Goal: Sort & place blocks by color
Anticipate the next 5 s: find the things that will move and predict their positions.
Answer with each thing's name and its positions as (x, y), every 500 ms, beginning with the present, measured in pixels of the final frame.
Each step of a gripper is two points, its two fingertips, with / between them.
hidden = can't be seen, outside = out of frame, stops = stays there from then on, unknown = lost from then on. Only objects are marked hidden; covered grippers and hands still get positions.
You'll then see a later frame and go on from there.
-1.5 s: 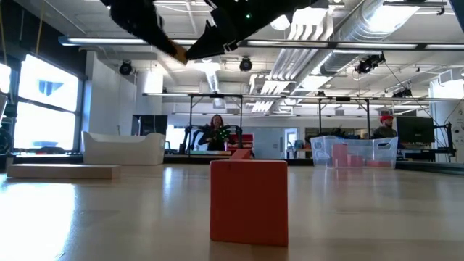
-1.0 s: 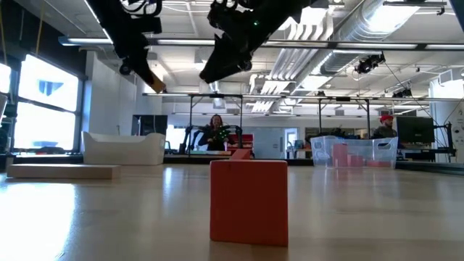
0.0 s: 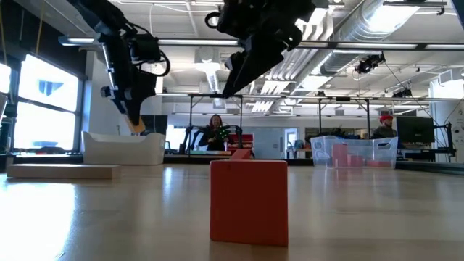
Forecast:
small red block: (240, 159) (240, 159) (240, 159) (240, 159) (240, 162) (241, 165) (269, 153) (299, 140) (330, 126) (337, 120) (349, 137)
robot's left gripper: (132, 121)/(136, 123) (128, 123)/(134, 126) (130, 117)/(137, 118) (142, 92)/(149, 88) (151, 81)/(156, 73) (152, 79)/(156, 71) (153, 78)/(157, 70) (153, 78)/(157, 70) (154, 78)/(157, 70) (155, 72)/(155, 62) (147, 64)/(142, 50)
robot's right gripper: (236, 88)/(226, 96) (244, 122)/(227, 127) (243, 156)/(225, 154) (242, 164)/(225, 161) (238, 165)/(231, 163) (244, 164)/(238, 162) (262, 137)/(258, 135) (297, 134)/(294, 132) (329, 123)/(329, 120) (333, 119)/(338, 117) (345, 138)/(350, 135)

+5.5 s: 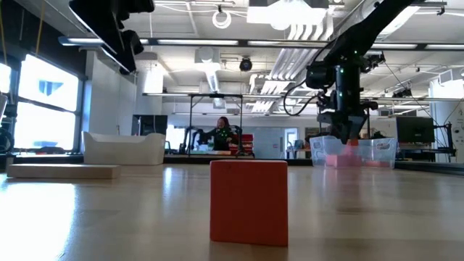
small red block: (352, 145) (353, 160) stops
long wooden plank: (63, 171) (63, 171) (63, 171) (63, 171) (64, 171) (68, 166) (79, 135) (55, 92) (16, 59) hidden hidden
robot's left gripper: (132, 70)/(120, 54) (117, 104)/(102, 95) (105, 132)/(88, 128) (106, 158)/(89, 160) (101, 177)/(83, 182) (100, 173)/(91, 175) (113, 136)/(105, 137) (89, 90)/(79, 87) outside outside outside
robot's right gripper: (345, 144)/(353, 141) (346, 144)/(355, 140) (340, 123)/(348, 121) (335, 118)/(342, 116) (335, 118)/(343, 116) (335, 118)/(343, 117) (330, 115)/(337, 113) (325, 113)/(333, 112) (337, 103)/(344, 105) (357, 96)/(363, 103) (410, 87)/(414, 95)

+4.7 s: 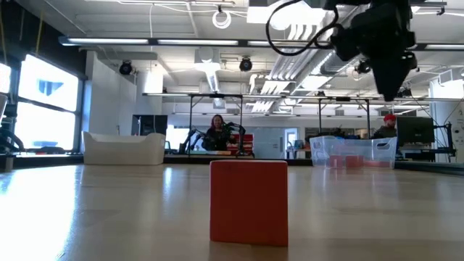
orange cube: hidden hidden hidden hidden hidden hidden hidden hidden hidden (347, 82) (280, 49)
robot's left gripper: outside outside outside (76, 23)/outside (152, 39)/(137, 33) (168, 38)/(158, 33) (180, 33)/(173, 28) (184, 37)/(179, 31) (187, 43)/(182, 35) (203, 58)/(202, 46) (213, 38)/(212, 18)
robot's right gripper: (382, 95)/(388, 101) (434, 81)/(434, 90) outside outside outside outside outside outside outside (344, 83)/(349, 88) (281, 53)/(283, 55)

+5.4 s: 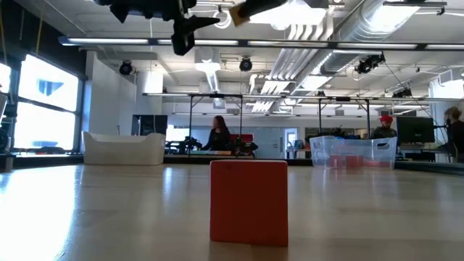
orange cube: (239, 15) hidden hidden hidden hidden (198, 57) (166, 98) (152, 107) hidden hidden hidden
robot's left gripper: (219, 20)/outside (221, 7)/outside (223, 0)/outside outside (221, 3)/outside (201, 68)/(203, 62) (158, 97)/(163, 97) (143, 115)/(149, 116) (139, 124)/(145, 125) (138, 124)/(145, 126) (143, 118)/(151, 119)
robot's right gripper: (241, 18)/(243, 19) outside outside outside outside (235, 28)/(240, 27) (238, 47)/(245, 51) (240, 87)/(247, 91) (244, 125)/(252, 126) (251, 141)/(258, 141) (252, 142)/(259, 143)

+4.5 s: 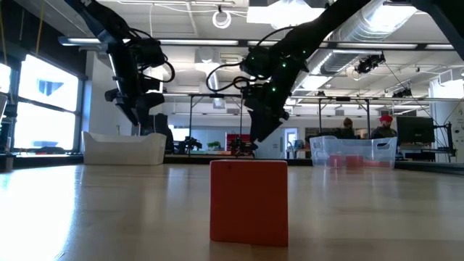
plain wooden block: hidden hidden hidden hidden hidden (239, 116) (222, 94) (207, 67) (199, 52) (199, 50) (187, 49)
robot's left gripper: (138, 124)/(145, 126) (143, 118)/(151, 119) (165, 84)/(172, 80) (169, 75)/(174, 70) (169, 75)/(174, 70) (170, 74)/(177, 66) (180, 66)/(187, 56) (188, 57)/(195, 45) (194, 57)/(202, 45) (202, 60)/(208, 50) (204, 56)/(204, 55)
robot's right gripper: (251, 141)/(258, 141) (252, 142)/(259, 143) (254, 159)/(261, 158) (257, 168)/(263, 167) (258, 163)/(261, 162) (246, 128)/(248, 127) (224, 96)/(226, 94) (209, 73)/(212, 70) (200, 56)/(203, 52) (202, 54)/(205, 50) (202, 56)/(206, 49)

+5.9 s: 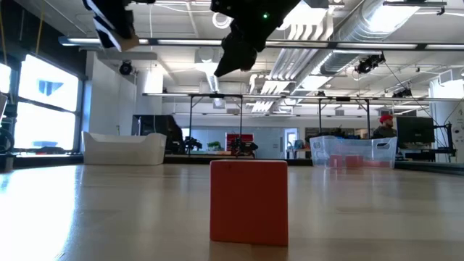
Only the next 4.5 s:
red cube: (249, 202) (249, 202) (249, 202) (249, 202) (249, 202) (249, 202) (249, 202) (249, 202) (251, 199) (260, 187)
robot's left gripper: (131, 46)/(131, 42) (38, 12)/(34, 6) outside outside outside outside outside outside outside outside
robot's right gripper: (216, 73)/(221, 64) (218, 82)/(220, 83) (235, 55)/(232, 75) (281, 48)/(273, 76) outside/(265, 37) (261, 28)/(250, 70) (248, 68)/(230, 106) (236, 128)/(226, 154) (236, 199)/(228, 203) (248, 202)/(244, 205)

